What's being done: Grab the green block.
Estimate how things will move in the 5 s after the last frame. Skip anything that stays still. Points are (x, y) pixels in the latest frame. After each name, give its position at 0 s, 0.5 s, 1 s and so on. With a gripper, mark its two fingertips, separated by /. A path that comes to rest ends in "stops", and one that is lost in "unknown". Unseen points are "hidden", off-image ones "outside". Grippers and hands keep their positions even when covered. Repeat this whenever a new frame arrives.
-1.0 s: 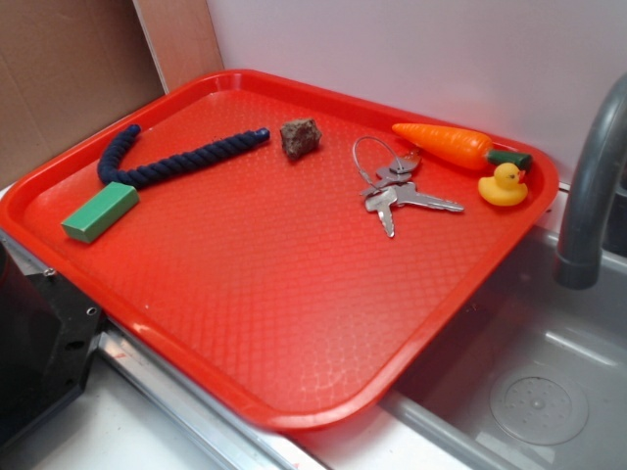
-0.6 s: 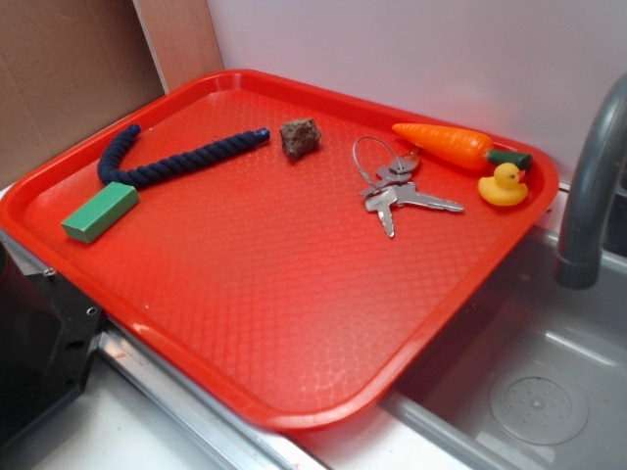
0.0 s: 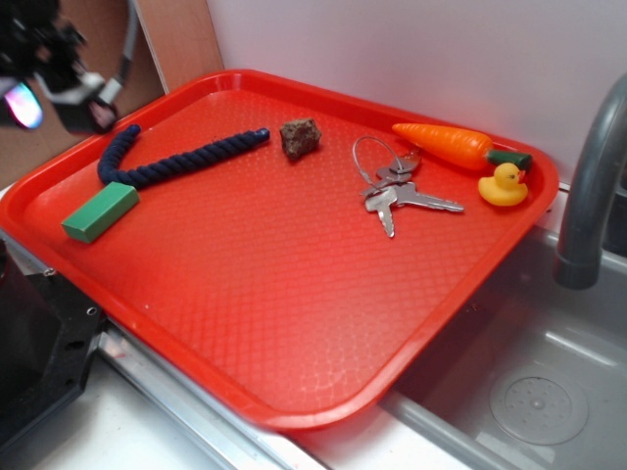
dark blue rope: (171, 159) (171, 159) (175, 156) (175, 156) (175, 156) (175, 156) (175, 156) (175, 156) (187, 148) stops
robot's right gripper: (36, 133)/(97, 136) (28, 224)/(86, 231) outside/(42, 258) (0, 250)/(47, 272) outside/(34, 270) outside/(33, 270) (27, 205)/(78, 220) (85, 205)/(135, 210) (121, 196)/(170, 204) (101, 214)/(152, 225) (90, 230)/(135, 241)

